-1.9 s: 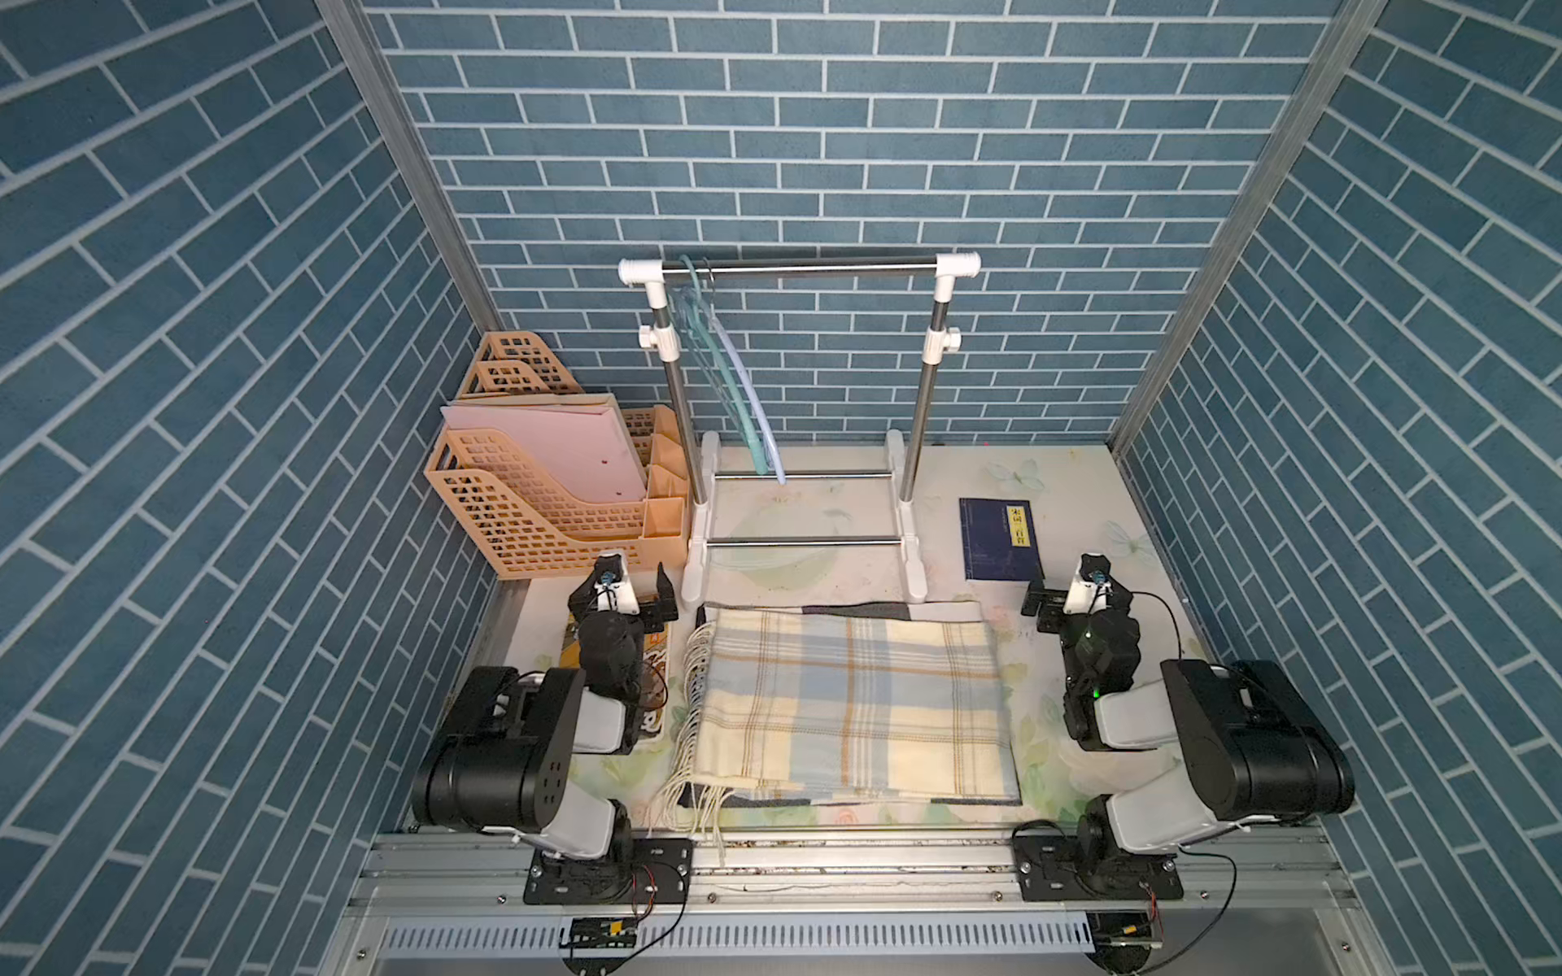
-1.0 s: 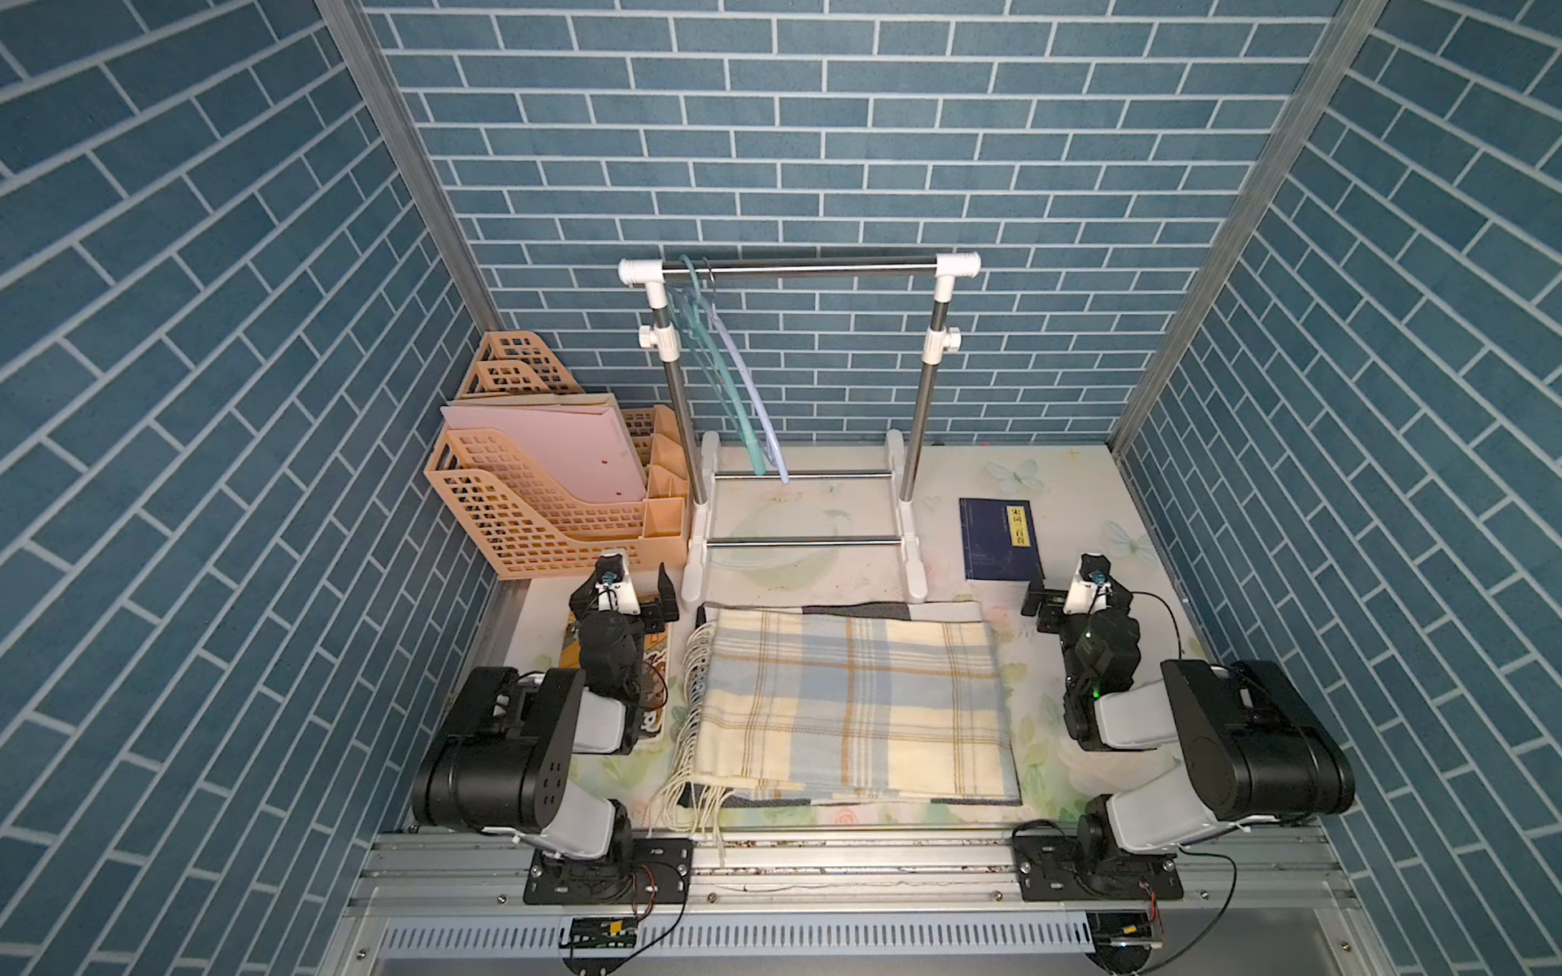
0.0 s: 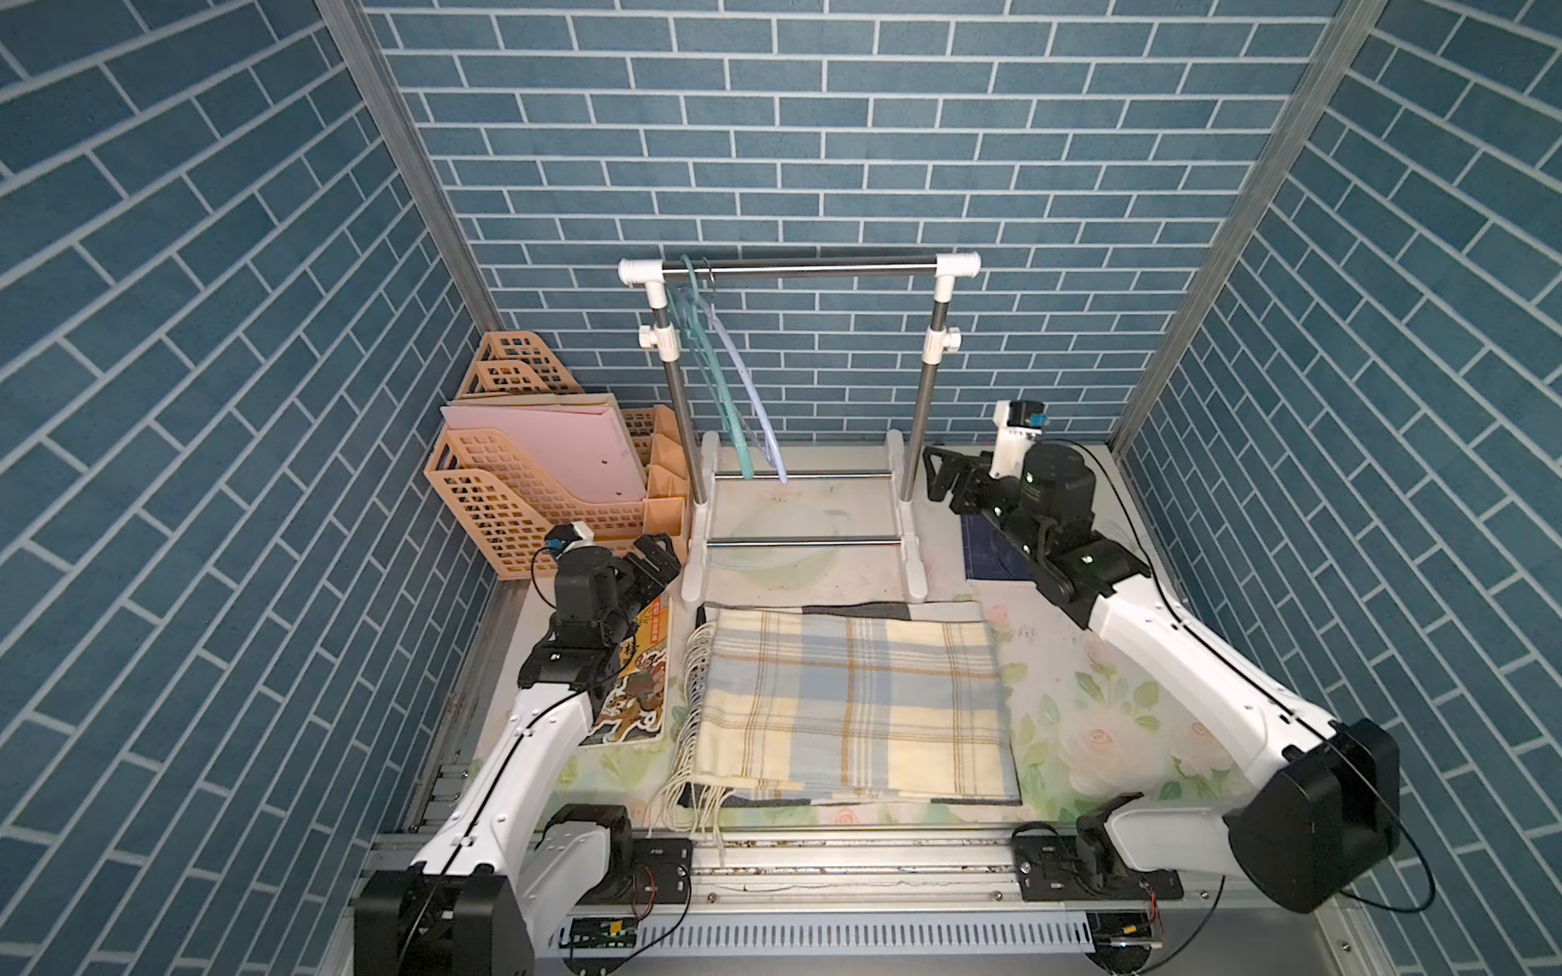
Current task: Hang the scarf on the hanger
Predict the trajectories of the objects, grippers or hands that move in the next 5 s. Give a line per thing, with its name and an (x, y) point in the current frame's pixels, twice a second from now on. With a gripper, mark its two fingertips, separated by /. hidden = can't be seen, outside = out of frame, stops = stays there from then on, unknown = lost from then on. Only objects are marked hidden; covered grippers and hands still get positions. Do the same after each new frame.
teal plastic hanger: (715, 371) (715, 371) (714, 371) (711, 371) (703, 372) (695, 373) (693, 373) (693, 373) (688, 371) stops
robot's left gripper: (627, 576)/(668, 538) (669, 600)/(713, 568) (677, 604)/(723, 575) (676, 605)/(723, 576) (670, 604)/(718, 575) (658, 604)/(707, 575) (614, 513)/(670, 492) (639, 430)/(683, 419) (662, 411)/(679, 409) (668, 405)/(686, 403) (683, 393)/(692, 393)
robot's right gripper: (926, 451)/(981, 455) (788, 447)/(840, 429) (751, 398)/(804, 381) (740, 407)/(790, 390) (714, 402)/(767, 381) (706, 405)/(760, 384) (776, 464)/(834, 444) (851, 524)/(904, 513) (866, 519)/(918, 511) (874, 520)/(925, 512) (890, 512)/(941, 506)

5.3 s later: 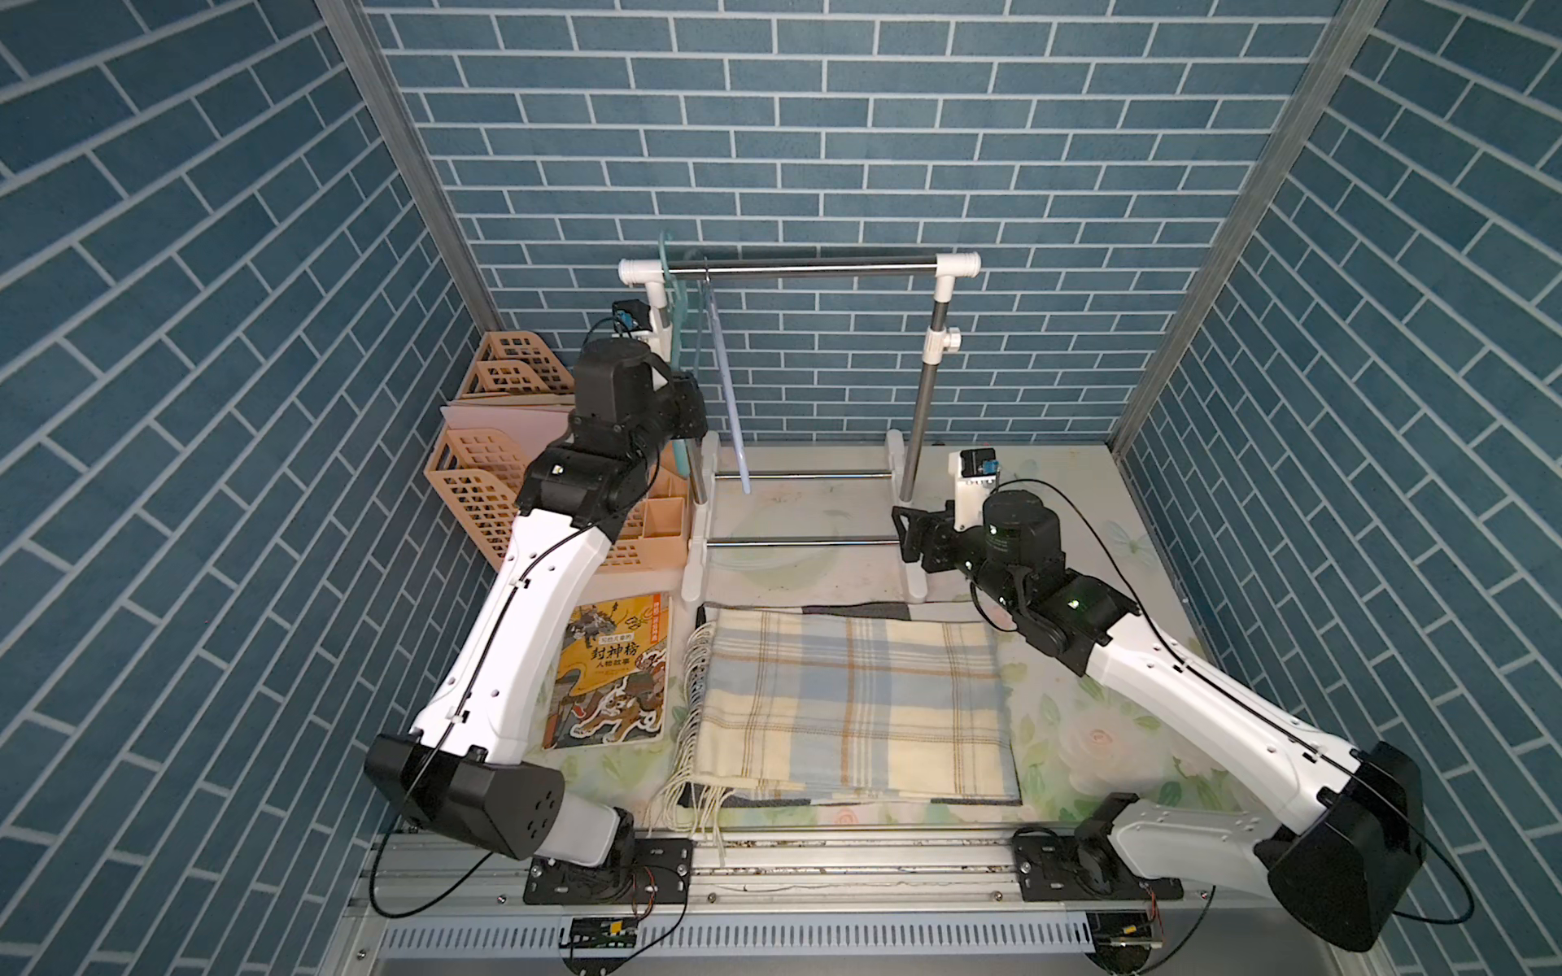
teal plastic hanger: (681, 361) (628, 388) (564, 425) (678, 466) (827, 555) (862, 610) (864, 629) (867, 647) (868, 656) stops
robot's left gripper: (678, 379)/(687, 378) (634, 417)/(644, 416) (562, 481)/(573, 479) (661, 520)/(668, 520) (784, 588)/(790, 590) (837, 675)/(845, 677) (847, 705)/(855, 706) (853, 716)/(861, 718) (856, 719)/(864, 721) (846, 716)/(882, 725) (849, 663)/(909, 674)
robot's right gripper: (895, 510)/(947, 504) (905, 509)/(958, 504) (925, 521)/(980, 516) (939, 554)/(992, 548) (965, 582)/(1019, 583) (968, 607)/(1011, 619) (929, 632)/(957, 648) (901, 620)/(922, 633) (864, 604)/(880, 621) (866, 611)/(868, 613) (867, 611)/(868, 614)

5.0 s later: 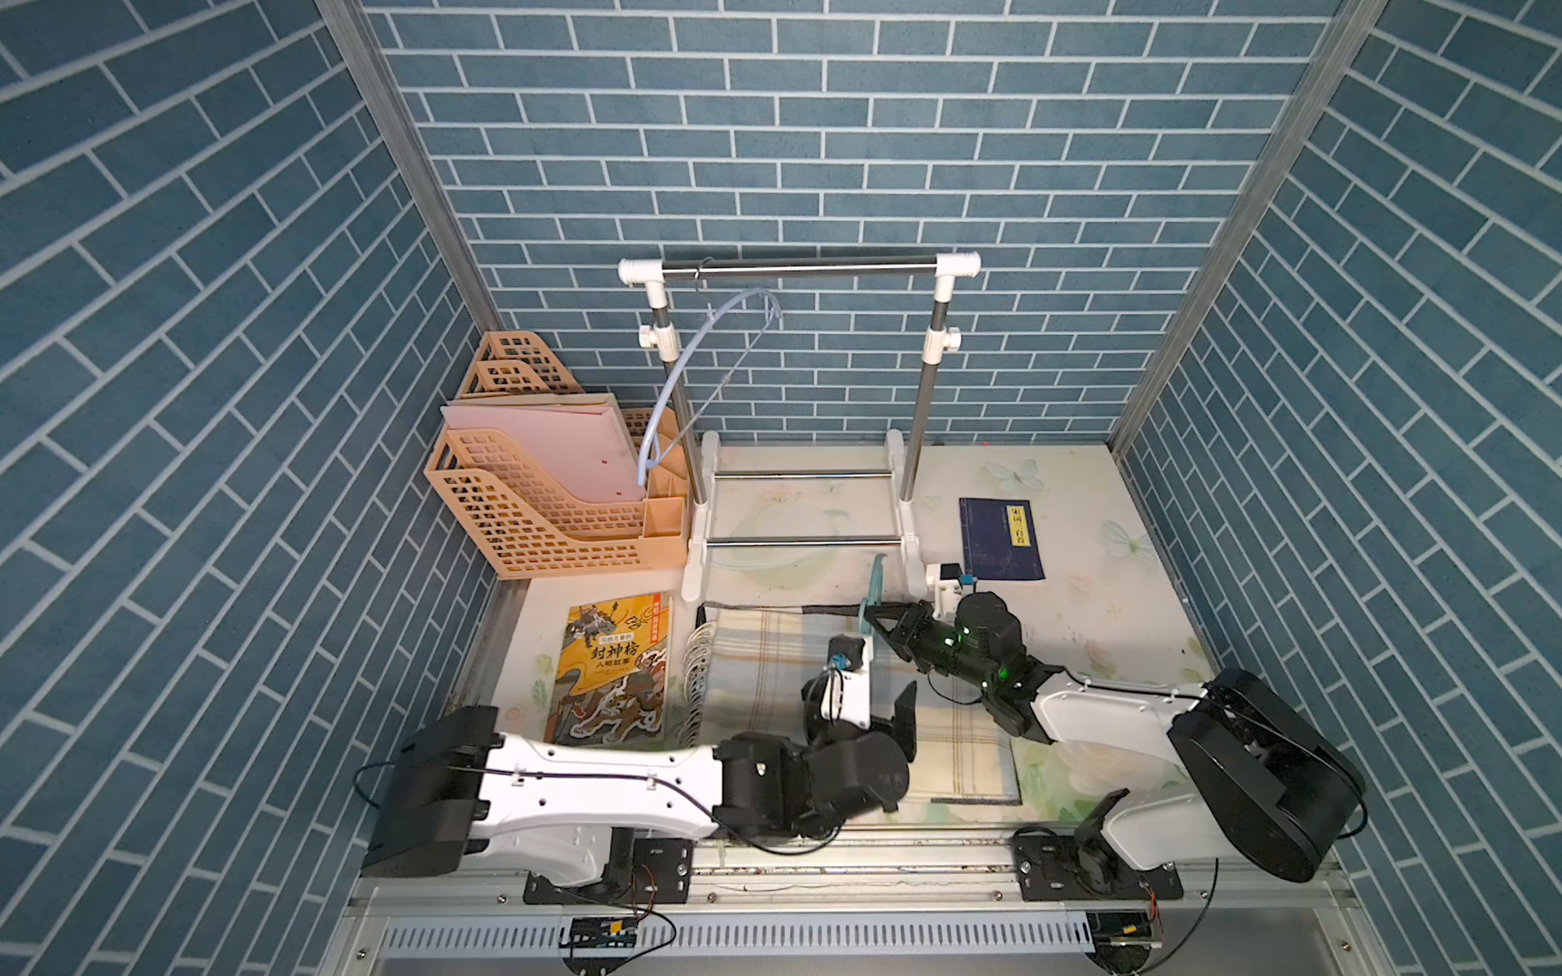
teal plastic hanger: (864, 664) (864, 666) (863, 667) (864, 671) (868, 674) (872, 676) (876, 678) (846, 680) (830, 684) stops
cream and blue plaid scarf: (844, 708) (844, 708) (844, 708) (844, 708) (844, 708) (844, 708) (844, 708) (841, 706) (822, 703) (800, 699) (794, 696)
robot's left gripper: (852, 672)/(914, 686) (842, 599)/(884, 601) (857, 611)/(870, 612) (852, 610)/(858, 610) (861, 614)/(866, 614) (860, 614)/(866, 613) (857, 615)/(862, 614) (832, 616)/(838, 616) (818, 623)/(824, 623) stops
robot's right gripper: (867, 611)/(868, 614) (866, 611)/(868, 614) (866, 611)/(868, 614) (884, 596)/(902, 613) (973, 667)/(1004, 681) (981, 704)/(1010, 718) (993, 706)/(996, 708) (983, 687)/(986, 688) (935, 665)/(937, 666) (862, 662)/(864, 663) (833, 660)/(835, 660)

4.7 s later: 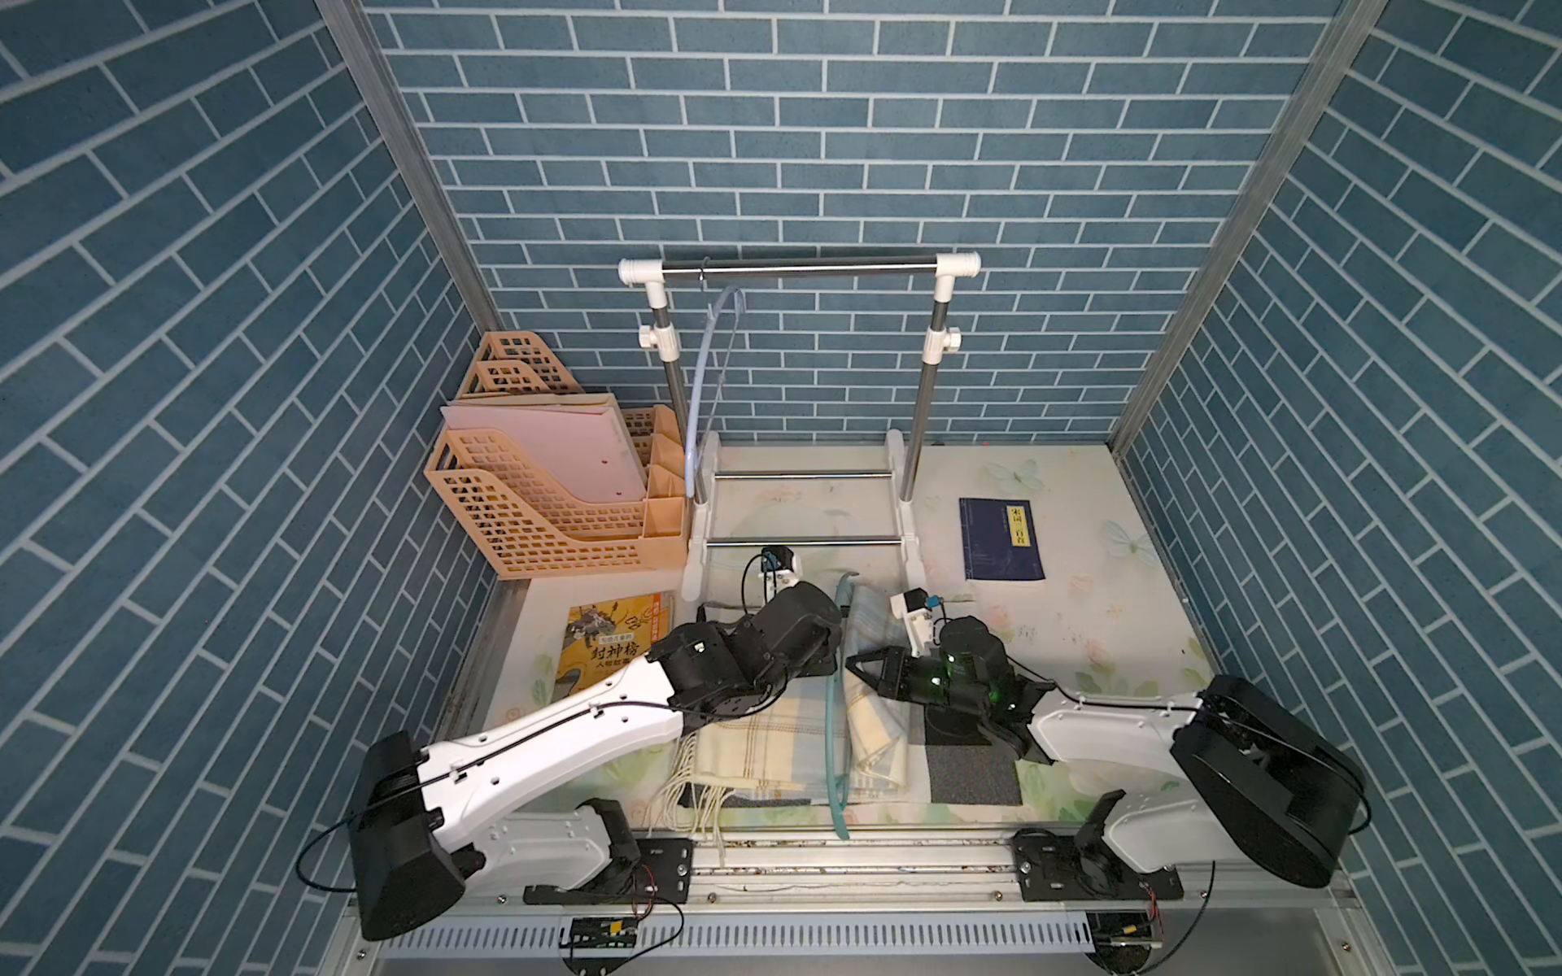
teal plastic hanger: (835, 693) (834, 694) (837, 695) (837, 694) (833, 690) (830, 691) (838, 691) (838, 691) (849, 691) (873, 691) (883, 691)
robot's left gripper: (815, 629)/(821, 629) (824, 627)/(830, 626) (810, 644)/(815, 642) (813, 632)/(818, 630) (810, 629)/(815, 627) (807, 633)/(812, 632) (826, 623)/(831, 623) (828, 626)/(849, 624) (834, 626)/(875, 623) (869, 628)/(921, 631) (782, 649)/(827, 642)
robot's right gripper: (847, 664)/(848, 664) (825, 658)/(826, 658) (816, 665)/(818, 666) (809, 676)/(811, 676) (815, 674)/(833, 683) (835, 666)/(860, 672) (859, 675)/(886, 674) (826, 679)/(863, 676) (834, 677)/(872, 677) (872, 687)/(908, 691) (877, 670)/(911, 676)

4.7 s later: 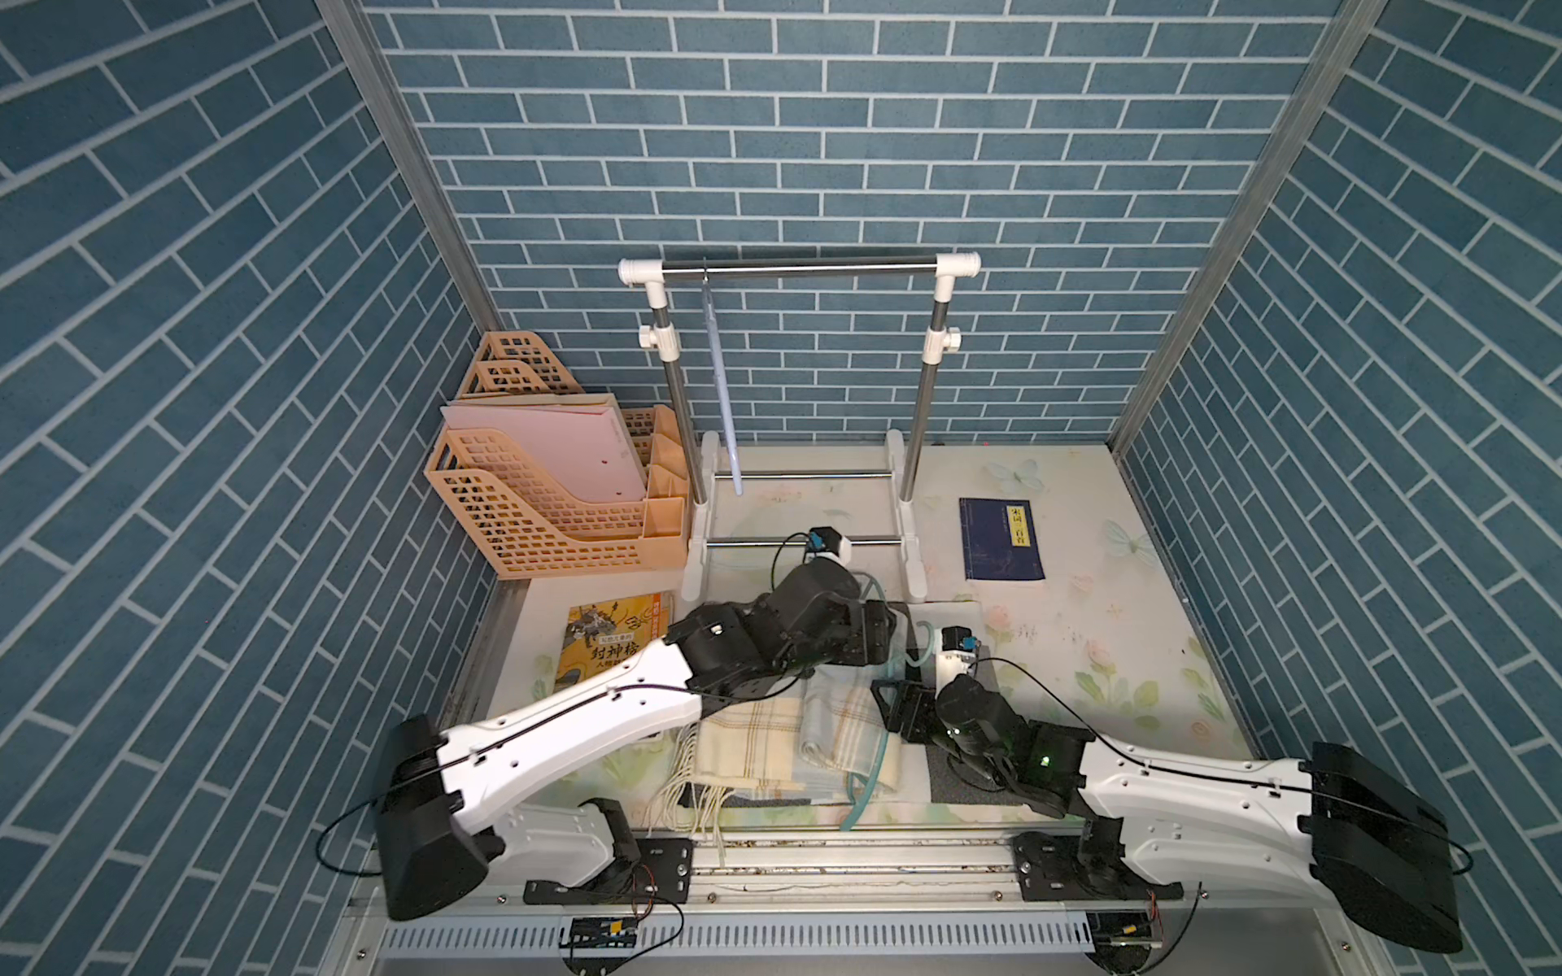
robot's left gripper: (843, 619)/(894, 621) (787, 654)/(831, 647) (793, 657)/(831, 649) (809, 664)/(837, 658) (824, 657)/(827, 657) (796, 638)/(799, 638) (754, 648)/(757, 647) (735, 659)/(738, 658) (718, 654)/(721, 653) (716, 665)/(727, 663) (707, 639)/(753, 630)
robot's right gripper: (873, 685)/(908, 689) (884, 656)/(914, 663) (898, 643)/(913, 648) (901, 646)/(905, 648) (903, 643)/(907, 645) (904, 622)/(908, 624) (889, 626)/(893, 628) (880, 615)/(884, 616) (875, 623)/(879, 624) (867, 636)/(871, 636) (867, 636)/(871, 637)

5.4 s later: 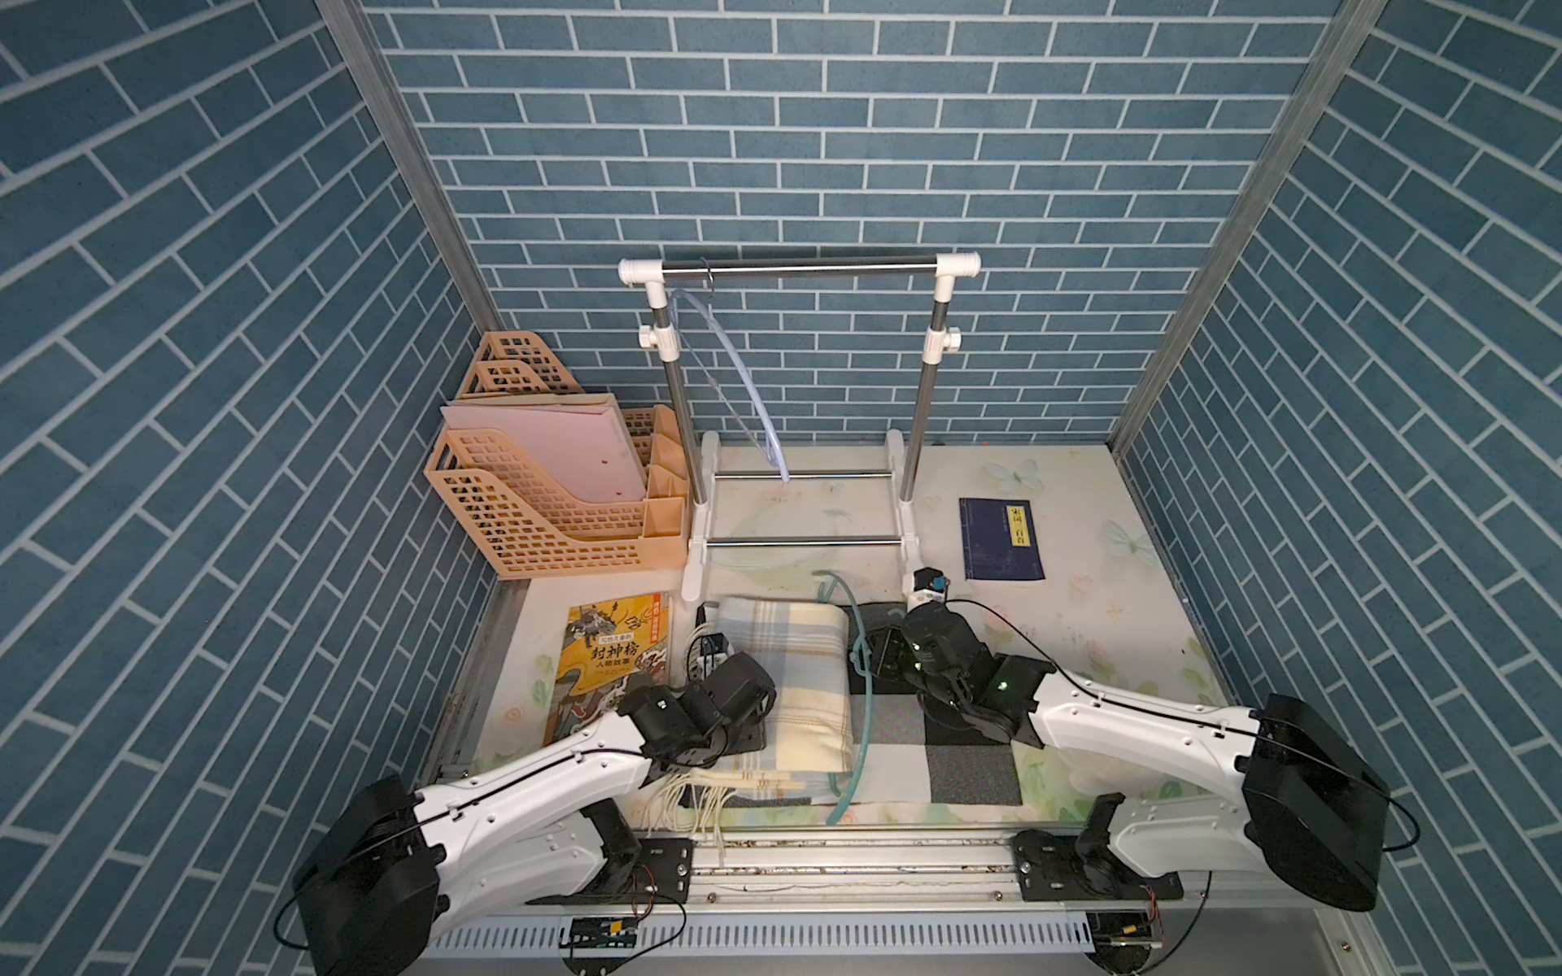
robot's left gripper: (725, 727)/(761, 721) (706, 729)/(738, 718) (754, 644)/(797, 634) (800, 649)/(841, 640) (815, 644)/(853, 634) (828, 628)/(864, 615) (864, 609)/(889, 601) (872, 615)/(876, 613) (864, 610)/(866, 606) (862, 595)/(863, 592) (866, 587)/(868, 583)
robot's right gripper: (867, 636)/(871, 637) (869, 638)/(873, 639) (869, 642)/(873, 643) (877, 676)/(897, 680) (865, 681)/(881, 684) (848, 686)/(864, 684) (843, 687)/(859, 683) (852, 688)/(869, 682) (871, 694)/(894, 686) (859, 719)/(884, 714) (860, 742)/(884, 739)

